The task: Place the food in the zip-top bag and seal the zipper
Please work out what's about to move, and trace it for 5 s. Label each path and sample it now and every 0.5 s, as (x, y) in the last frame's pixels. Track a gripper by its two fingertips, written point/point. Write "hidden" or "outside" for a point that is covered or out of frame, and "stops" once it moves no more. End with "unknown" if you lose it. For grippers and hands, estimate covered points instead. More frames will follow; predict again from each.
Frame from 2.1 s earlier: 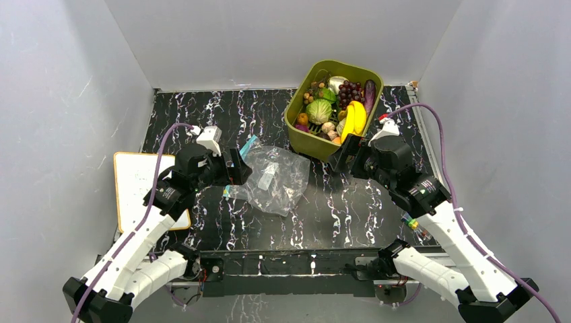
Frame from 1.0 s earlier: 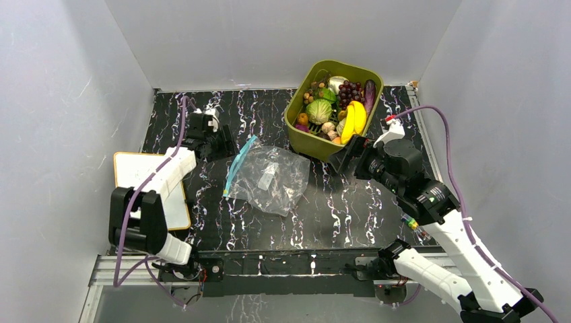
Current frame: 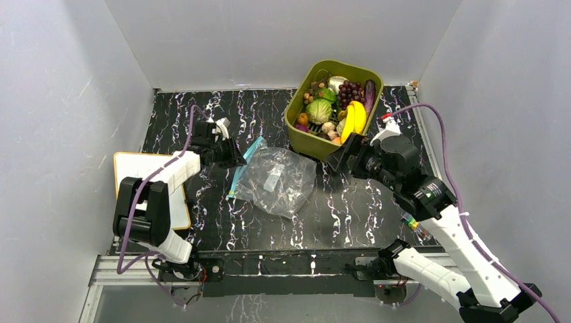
clear zip-top bag with blue zipper: (274, 178) (276, 178) (275, 178) (269, 177) (264, 176) (264, 176) (263, 171) (267, 162) (263, 157) (259, 157) (252, 146)
robot's left gripper: (243, 164)/(246, 163) (233, 162)/(247, 157) (245, 162)/(248, 161) (251, 158)/(251, 158) (249, 153)/(249, 153) (250, 156)/(250, 156) (250, 155)/(250, 155) (243, 155)/(250, 148) (232, 158)/(245, 154) (242, 151)/(242, 151) (233, 138)/(233, 138)
robot's right gripper: (326, 157)/(347, 161) (323, 158)/(341, 163) (322, 159)/(339, 163) (315, 163)/(328, 167) (279, 170)/(289, 171) (241, 172)/(251, 172) (239, 169)/(244, 169) (252, 173)/(252, 173) (255, 166)/(255, 166) (258, 172)/(258, 172) (278, 162)/(283, 162)

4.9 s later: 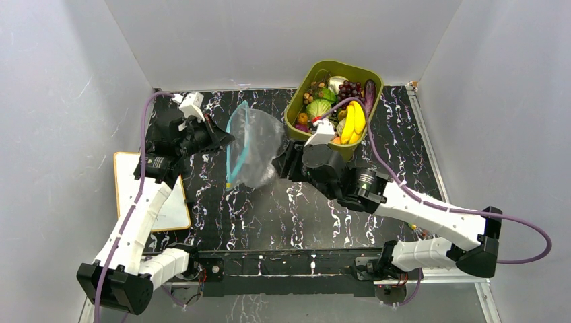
clear zip-top bag with blue zipper: (255, 146) (240, 147) (242, 151) (247, 159) (252, 171) (252, 171) (252, 173) (252, 173) (252, 173) (252, 172) (248, 168)
robot's left gripper: (234, 137)/(234, 137) (235, 137)/(235, 137) (232, 138)/(232, 138) (231, 143)/(231, 143) (236, 159)/(236, 159) (236, 157)/(236, 157) (238, 158)/(238, 158) (239, 159)/(239, 159) (238, 158)/(238, 158) (237, 157)/(237, 157) (231, 138)/(231, 138)
robot's right gripper: (273, 161)/(285, 161) (245, 140)/(268, 142) (262, 138)/(280, 141) (265, 157)/(285, 157) (266, 134)/(289, 132) (322, 107)/(347, 108) (341, 108)/(368, 107) (343, 112)/(367, 110) (347, 116)/(365, 114) (352, 107)/(367, 106) (352, 101)/(368, 101)

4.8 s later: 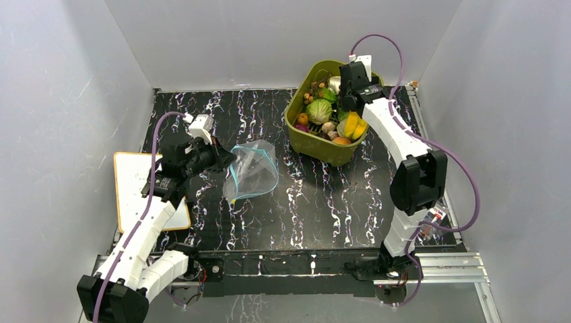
clear zip-top bag with blue zipper: (252, 170) (244, 166) (235, 162) (241, 164) (248, 166) (238, 169) (229, 170) (232, 162) (238, 154) (234, 159) (241, 165)
yellow banana bunch: (356, 120) (343, 125) (329, 131) (301, 152) (271, 174) (260, 178) (252, 177) (252, 174) (253, 172) (258, 189) (273, 210)
robot's left gripper: (236, 156)/(236, 156) (228, 134)/(228, 134) (231, 145)/(231, 145) (239, 151)/(239, 151) (243, 150)/(243, 150) (248, 153)/(248, 153) stops
robot's right gripper: (353, 104)/(369, 103) (349, 101)/(365, 101) (325, 120)/(341, 119) (284, 161)/(298, 160) (263, 171)/(276, 171) (259, 171)/(272, 173) (248, 170)/(261, 173) (249, 163)/(260, 168) (251, 156)/(262, 164) (258, 158)/(273, 164) (273, 190)/(288, 188)

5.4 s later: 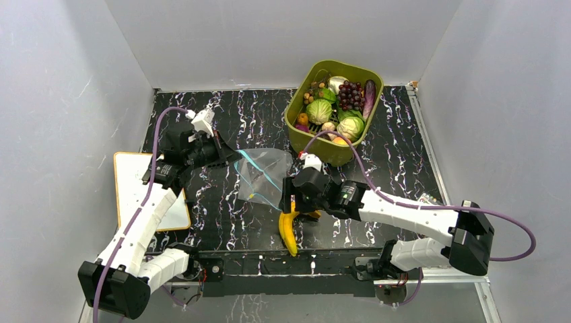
clear zip-top bag with blue zipper: (263, 177) (259, 177) (254, 171) (242, 160) (229, 160) (226, 170) (236, 177) (251, 180) (258, 183) (259, 179) (260, 170)
yellow banana bunch: (294, 226) (294, 226) (294, 226) (294, 226) (294, 226) (294, 225) (284, 221) (264, 216) (256, 209) (259, 200) (261, 189)
robot's left gripper: (241, 155)/(241, 155) (235, 155)/(235, 155) (225, 143)/(225, 143) (231, 145)/(231, 145) (215, 134)/(215, 134) (224, 148)/(224, 148) (233, 156)/(233, 156) (243, 160)/(243, 160) (247, 164)/(247, 164) (247, 167)/(247, 167) (248, 169)/(248, 169)
robot's right gripper: (281, 205)/(298, 203) (279, 207)/(296, 211) (266, 203)/(284, 207) (269, 197)/(288, 201) (280, 220)/(299, 222) (282, 227)/(296, 227) (283, 225)/(292, 224) (270, 220)/(273, 213) (253, 226)/(254, 219) (250, 211)/(254, 208) (257, 193)/(260, 196)

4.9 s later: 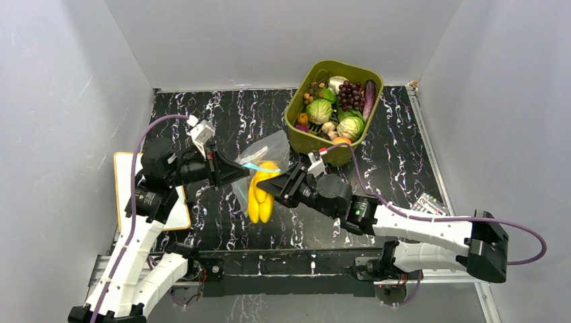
clear zip-top bag with blue zipper: (260, 170) (258, 170) (258, 184) (257, 184) (256, 183) (258, 177) (232, 172) (239, 183) (243, 188) stops
yellow banana bunch: (262, 191) (259, 185) (258, 188) (256, 187) (255, 186) (263, 180) (223, 181) (241, 178) stops
robot's left gripper: (249, 171)/(249, 171) (252, 173)/(252, 173) (250, 162)/(250, 162) (247, 159)/(247, 159) (246, 159)/(246, 159) (240, 165)/(240, 165) (234, 159)/(234, 159) (242, 174)/(242, 174) stops
robot's right gripper: (258, 185)/(262, 189) (259, 163)/(264, 175) (263, 171)/(275, 176) (275, 180)/(288, 178) (275, 189)/(277, 188) (266, 158)/(266, 158) (259, 160)/(260, 159) (271, 138)/(284, 135) (314, 107)/(328, 106) (332, 100)/(356, 97) (336, 99)/(359, 93)

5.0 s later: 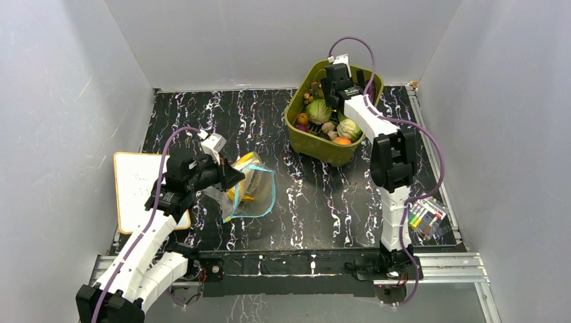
clear zip-top bag with blue zipper: (244, 187) (244, 187) (244, 187) (244, 187) (243, 186) (240, 180) (243, 179) (249, 174) (251, 172) (254, 172) (256, 173)
dark purple grape bunch: (351, 95) (351, 95) (351, 94) (352, 94) hidden (342, 92) (312, 114) (289, 134) (262, 161) (262, 172) (261, 176)
robot's left gripper: (245, 175)/(245, 175) (245, 175)/(245, 175) (244, 175)/(244, 175) (243, 175)/(243, 175) (242, 173)/(242, 173) (242, 159)/(242, 159) (244, 154)/(244, 154) (248, 146)/(248, 146) stops
robot's right gripper: (336, 97)/(360, 92) (339, 99)/(359, 93) (346, 94)/(353, 92) (352, 93)/(354, 92) (354, 87)/(356, 87) (342, 84)/(345, 84) (310, 110)/(312, 109) (281, 132)/(282, 132) (260, 158)/(261, 158) (259, 165)/(261, 165) (260, 159)/(271, 157)

